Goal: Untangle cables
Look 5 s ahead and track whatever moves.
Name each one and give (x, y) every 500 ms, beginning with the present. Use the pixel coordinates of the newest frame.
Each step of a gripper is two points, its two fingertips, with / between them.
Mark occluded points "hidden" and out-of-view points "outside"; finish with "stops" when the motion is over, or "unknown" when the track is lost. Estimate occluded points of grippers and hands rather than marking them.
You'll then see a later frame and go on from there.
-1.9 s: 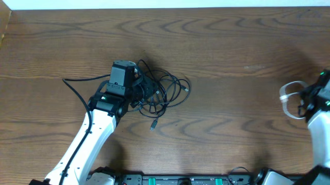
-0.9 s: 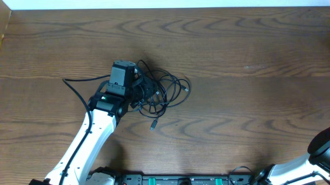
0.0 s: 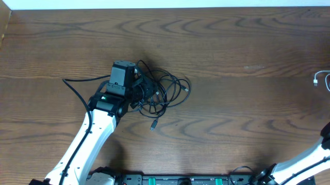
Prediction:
long black cable: (158, 91) (161, 90) (178, 83) (186, 85) (195, 87) (202, 88) (204, 86) (201, 82) (174, 103) (175, 104) (176, 105)
short black cable: (164, 97) (167, 95) (180, 89) (188, 92) (196, 94) (204, 96) (208, 93) (220, 87) (203, 118) (200, 119) (199, 119)
robot's left gripper: (154, 88)/(157, 86) (154, 89)/(157, 86) (186, 68)/(187, 68) (196, 83)/(197, 83) (199, 88)/(199, 89) (202, 89)/(202, 90) (190, 78)/(192, 82) (169, 75)/(169, 75) (134, 85)/(134, 85) (132, 84)/(141, 74) (147, 98)/(163, 86)
robot's right gripper: outside outside outside (282, 51)/(295, 65) (225, 68)/(237, 76) (201, 83)/(214, 87) (227, 89)/(229, 90) (234, 79)/(234, 79) (282, 70)/(282, 70) (256, 81)/(267, 82) (204, 108)/(217, 106)

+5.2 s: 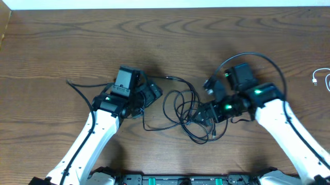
long black cable: (177, 106) (176, 107) (182, 101) (187, 96) (189, 91) (176, 90) (164, 89) (167, 91) (170, 94) stops
short black cable: (199, 119) (199, 119) (200, 104) (202, 89) (202, 80) (196, 94) (190, 106) (190, 103) stops
robot's left gripper: (145, 105)/(161, 90) (139, 108)/(154, 90) (145, 112)/(159, 94) (171, 100)/(189, 91) (157, 99)/(158, 98) (134, 95)/(135, 94) (123, 64)/(124, 62) (135, 92)/(140, 74) (147, 105)/(158, 89) (142, 104)/(154, 88) (142, 104)/(154, 88)
robot's right gripper: (193, 119)/(209, 113) (187, 130)/(191, 127) (187, 97)/(187, 97) (184, 68)/(184, 68) (208, 61)/(208, 61) (229, 104)/(229, 104) (225, 107)/(226, 107) (209, 111)/(233, 109) (185, 109)/(205, 104) (183, 110)/(201, 105) (194, 105)/(204, 101)

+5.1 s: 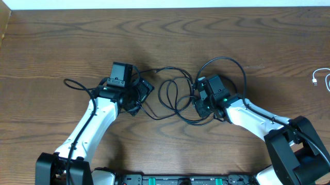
long black cable: (172, 95) (173, 85) (189, 83) (188, 86) (186, 89) (189, 90) (190, 92) (174, 88) (157, 88) (151, 90) (154, 77)
short black cable: (193, 102) (195, 86) (202, 91) (207, 99) (212, 106) (212, 107) (210, 106) (190, 98) (170, 98) (167, 101) (199, 82)
robot's left gripper: (142, 104)/(154, 88) (140, 105)/(154, 86) (164, 83)/(179, 77) (152, 96)/(167, 84) (142, 104)/(160, 92) (166, 81)/(188, 83) (187, 79)/(190, 80) (161, 45)/(162, 44) (151, 38)/(152, 38) (149, 31)/(150, 31) (99, 29)/(99, 28)
robot's right gripper: (196, 105)/(201, 102) (194, 78)/(194, 78) (197, 78)/(197, 78) (200, 82)/(200, 82) (200, 83)/(200, 83) (198, 85)/(198, 85) (198, 85)/(198, 85) (203, 89)/(210, 85) (189, 98)/(208, 92) (153, 107)/(170, 102) (209, 98)/(209, 98)

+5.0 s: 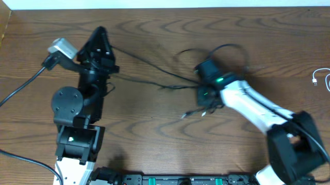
long black cable: (154, 77) (157, 60) (131, 69) (126, 82) (132, 90) (138, 93) (142, 95) (142, 95) (144, 95) (146, 95) (148, 96)
short black cable: (199, 82) (235, 73) (215, 69) (200, 68) (198, 68) (199, 69) (212, 71) (243, 77) (248, 77) (246, 76) (245, 75)
robot's left gripper: (99, 29)/(99, 28) (71, 36)/(72, 35) (41, 50)/(42, 49) (45, 58)/(45, 57) (82, 62)/(82, 62) (87, 69)/(88, 68) (86, 87)/(86, 87) (44, 108)/(44, 107) (42, 116)/(42, 115) (60, 112)/(60, 111) (74, 92)/(75, 76)
robot's right gripper: (209, 98)/(209, 98) (242, 85)/(246, 86) (248, 83)/(260, 87) (238, 81)/(254, 86) (193, 89)/(208, 83) (198, 84)/(198, 84) (241, 57)/(241, 57) (282, 59)/(282, 59) (276, 62)/(276, 62) (288, 77)/(288, 77) (266, 60)/(266, 60)

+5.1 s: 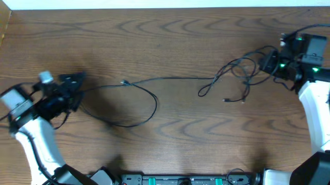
long black cable: (148, 96) (148, 97) (145, 97) (143, 98) (143, 98) (143, 98) (143, 98) (145, 98) (139, 97) (136, 97) (136, 97)
short black cable: (244, 75) (239, 73) (241, 79) (237, 80) (237, 84) (236, 84) (236, 83) (236, 84) (230, 86) (219, 92) (206, 100)
robot's left gripper: (85, 88)/(88, 74) (126, 84)/(136, 72) (156, 91)/(168, 77) (172, 99)/(183, 81) (186, 95)/(192, 77) (195, 93)/(199, 81) (197, 91)/(199, 81) (202, 87)/(203, 83) (194, 79)/(195, 78) (182, 71)/(182, 70) (180, 74)/(181, 73)
robot's right gripper: (258, 60)/(258, 60) (244, 55)/(244, 55) (245, 58)/(245, 58) (238, 61)/(238, 61) (237, 62)/(237, 62) (237, 63)/(237, 63) (237, 63)/(237, 63) (237, 64)/(237, 64) (240, 71)/(240, 71) (238, 88)/(257, 89) (267, 91)/(292, 109)

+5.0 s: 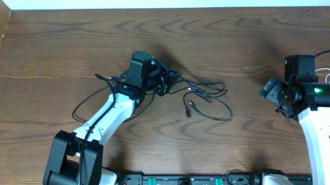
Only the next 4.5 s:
short black cable: (206, 100) (206, 100) (206, 100) (205, 99) (199, 93) (194, 87) (193, 87) (197, 90) (200, 92) (200, 92)
robot's left gripper: (180, 74)/(181, 73) (180, 72)/(180, 71) (180, 72)/(180, 71) (180, 72)/(180, 71) (180, 72)/(180, 71) (180, 72)/(180, 71) (178, 76)/(179, 76) (174, 86)/(175, 85) (176, 80)/(176, 79) (177, 80)/(177, 79)
robot's right gripper: (267, 91)/(292, 109) (226, 86)/(238, 89) (218, 95)/(224, 98) (221, 96)/(221, 96) (210, 84)/(222, 89) (195, 75)/(212, 77) (190, 74)/(198, 64) (229, 54)/(231, 42) (212, 78)/(216, 82) (218, 82)/(221, 83)

